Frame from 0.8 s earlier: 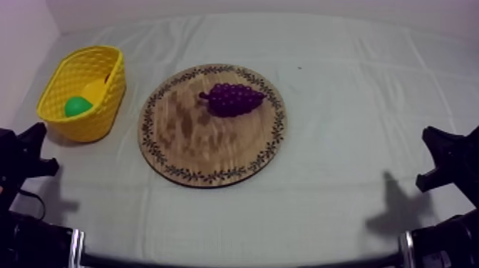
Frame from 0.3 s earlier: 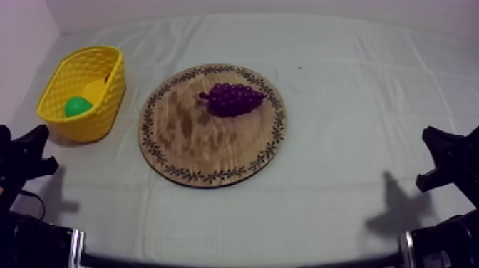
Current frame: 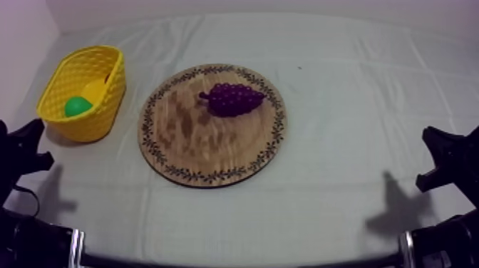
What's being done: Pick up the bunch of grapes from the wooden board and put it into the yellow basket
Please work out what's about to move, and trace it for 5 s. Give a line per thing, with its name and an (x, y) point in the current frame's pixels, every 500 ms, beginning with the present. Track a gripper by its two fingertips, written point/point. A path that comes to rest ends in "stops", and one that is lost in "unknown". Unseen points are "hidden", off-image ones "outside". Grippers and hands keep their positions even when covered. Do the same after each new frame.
purple bunch of grapes: (233, 100) (233, 100) (233, 100) (233, 100) (233, 100) (232, 99) (232, 97) (231, 95) (229, 92) (217, 82) (164, 50)
robot's left gripper: (44, 126)/(44, 126) (28, 82)/(28, 83) (55, 9)/(55, 9) outside outside/(197, 5) (185, 14)/(219, 52) (210, 57)/(239, 96) (216, 76)/(239, 111) (222, 81)/(242, 112) (217, 78)/(233, 102) (163, 60)/(185, 81)

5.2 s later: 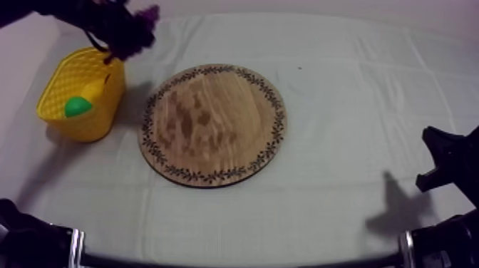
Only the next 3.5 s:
purple bunch of grapes: (135, 34) (62, 47) (75, 68) (88, 89) (90, 99) stops
green ball: (78, 109) (78, 109) (77, 108) (77, 107) (71, 113) stops
robot's left gripper: (129, 37)/(156, 51) (56, 46)/(84, 47) (56, 77)/(84, 80) (48, 68)/(89, 70) (43, 38)/(66, 35) (34, 53)/(34, 53) (43, 126)/(43, 126) (44, 131)/(44, 131)

